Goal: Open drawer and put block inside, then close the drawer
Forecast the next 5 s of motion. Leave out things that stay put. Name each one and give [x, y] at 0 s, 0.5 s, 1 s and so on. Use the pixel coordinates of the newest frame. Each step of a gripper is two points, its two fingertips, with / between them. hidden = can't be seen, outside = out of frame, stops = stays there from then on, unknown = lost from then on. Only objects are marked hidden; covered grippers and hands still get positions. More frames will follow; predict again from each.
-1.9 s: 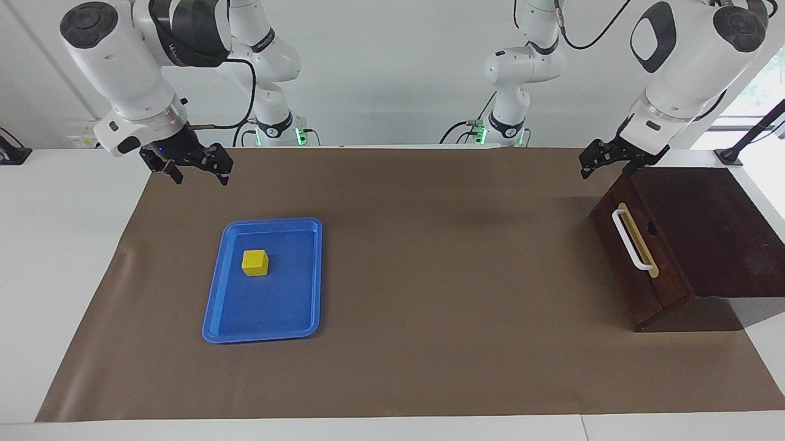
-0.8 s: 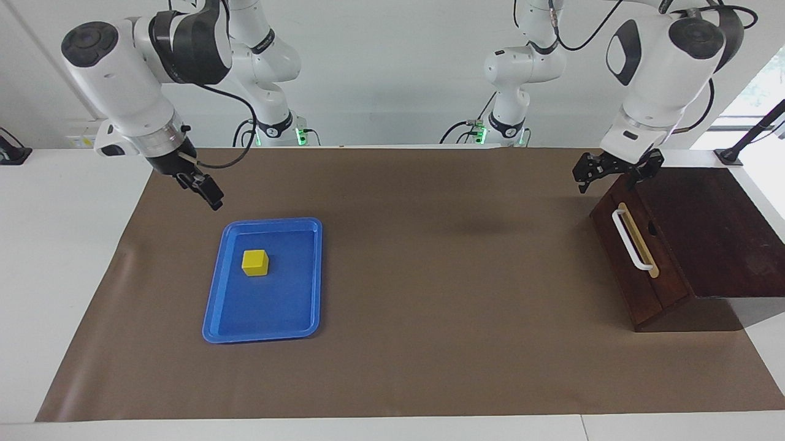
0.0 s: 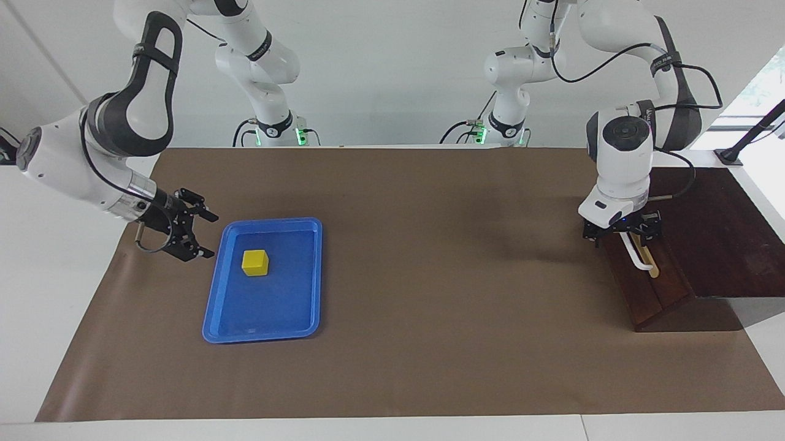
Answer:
yellow block: [255, 262] [255, 262] [255, 262] [255, 262] [255, 262] [255, 262] [255, 262] [255, 261] [255, 261] [257, 263] [281, 267]
wooden drawer with white handle: [678, 247] [678, 247] [655, 247] [636, 247] [631, 247] stops
robot's left gripper: [600, 245]/[642, 243] [595, 251]/[636, 249] [565, 261]/[603, 257] [546, 261]/[584, 257] [540, 261]/[578, 257] [547, 248]/[586, 239] [525, 245]/[550, 222] [507, 244]/[515, 213] [514, 248]/[513, 215] [492, 232]/[488, 199] [446, 213]/[442, 181]
robot's right gripper: [215, 221]/[211, 254] [227, 231]/[220, 264] [236, 239]/[228, 270] [250, 249]/[243, 279] [252, 249]/[245, 279] [252, 247]/[246, 277] [250, 248]/[245, 276] [250, 252]/[247, 272] [252, 254]/[248, 271] [252, 257]/[249, 274] [295, 259]/[295, 278]

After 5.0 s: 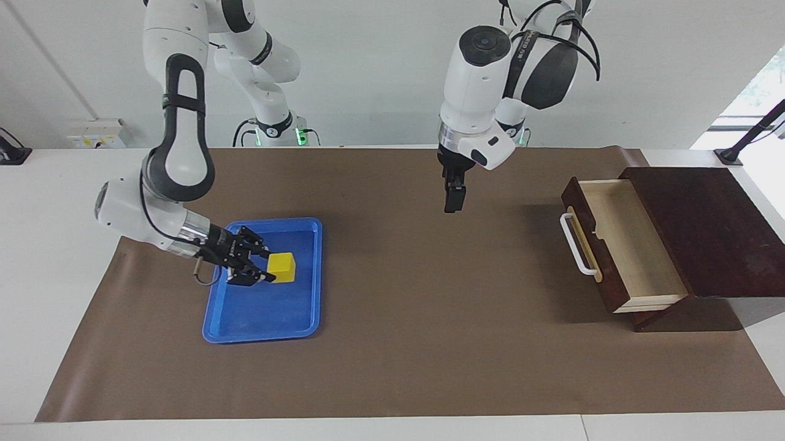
yellow block: [281, 267] [338, 260] [381, 255] [386, 255] [387, 255] [386, 255] [387, 255] [396, 255] [487, 228] [601, 233] [621, 238]
robot's left gripper: [446, 213]/[442, 181] [449, 242]/[441, 209] [425, 270]/[412, 239] [406, 272]/[394, 242] [400, 270]/[390, 240] [397, 267]/[391, 249] [397, 267]/[391, 249] [406, 266]/[400, 248] [498, 239]/[491, 218] [610, 244]/[601, 223] [632, 251]/[625, 231]
robot's right gripper: [295, 259]/[294, 278] [358, 249]/[359, 268] [377, 247]/[378, 266] [381, 248]/[382, 267] [382, 248]/[382, 267] [382, 247]/[382, 266] [381, 247]/[381, 268] [371, 246]/[370, 277] [328, 232]/[330, 265] [247, 204]/[270, 225] [202, 180]/[242, 188]

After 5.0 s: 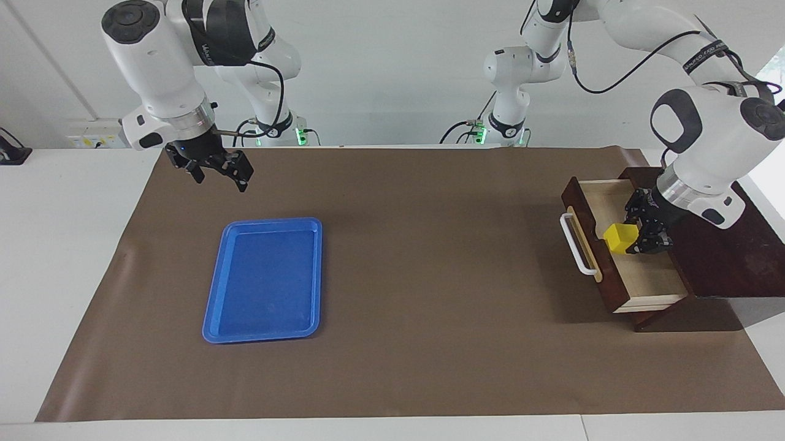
wooden drawer with white handle: [629, 247] [629, 247] [629, 247] [624, 248] [620, 248] [638, 243] [670, 245] [678, 246] stops
robot's left gripper: [632, 251]/[625, 231] [624, 247]/[618, 229] [618, 242]/[612, 224] [568, 255]/[561, 228] [563, 257]/[558, 236] [599, 260]/[591, 229] [649, 257]/[634, 227] [647, 250]/[639, 220] [618, 201]/[637, 178] [588, 173]/[626, 167] [580, 167]/[620, 165]

